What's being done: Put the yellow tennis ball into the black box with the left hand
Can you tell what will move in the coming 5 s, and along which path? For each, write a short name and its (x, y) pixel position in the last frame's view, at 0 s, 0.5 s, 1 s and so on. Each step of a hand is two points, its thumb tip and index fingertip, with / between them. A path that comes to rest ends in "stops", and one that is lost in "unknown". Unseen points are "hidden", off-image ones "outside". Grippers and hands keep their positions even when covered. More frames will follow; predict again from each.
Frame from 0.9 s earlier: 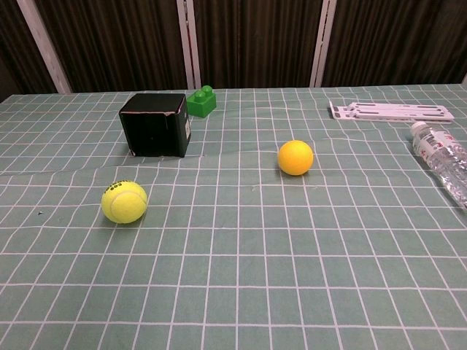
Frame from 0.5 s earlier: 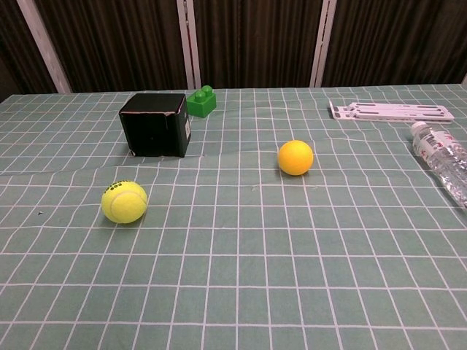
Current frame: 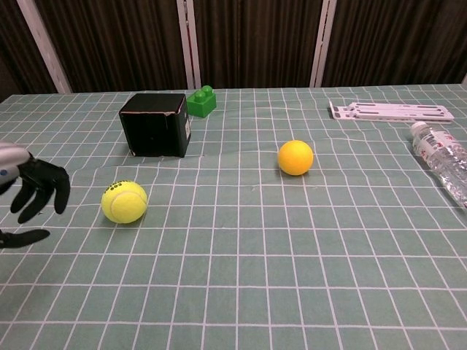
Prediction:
yellow tennis ball: (124, 202) (124, 202) (129, 197) (136, 189) (149, 177) (160, 160) (158, 156) (152, 150) (143, 146) (141, 145) (146, 139)
silver and black robot hand: (48, 233)/(59, 212) (95, 260)/(106, 241) (107, 255)/(122, 235) (117, 251)/(138, 225) (128, 243)/(156, 204) (149, 234)/(176, 187) (158, 222)/(182, 171) (158, 207)/(179, 155) (140, 202)/(163, 148) (125, 198)/(149, 145) (128, 191)/(154, 139)

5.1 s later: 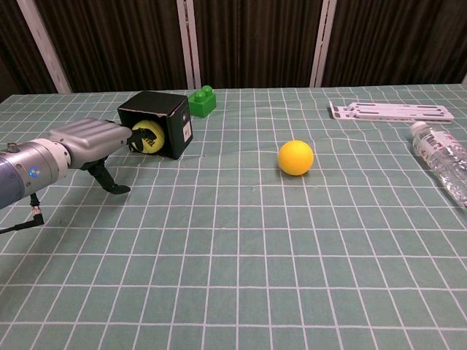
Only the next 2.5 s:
yellow tennis ball: (147, 137) (149, 136) (153, 131) stops
silver and black robot hand: (129, 189)/(155, 137) (134, 196)/(153, 147) (148, 178)/(155, 138) (152, 176)/(157, 139) (121, 195)/(133, 140) (7, 187)/(23, 106)

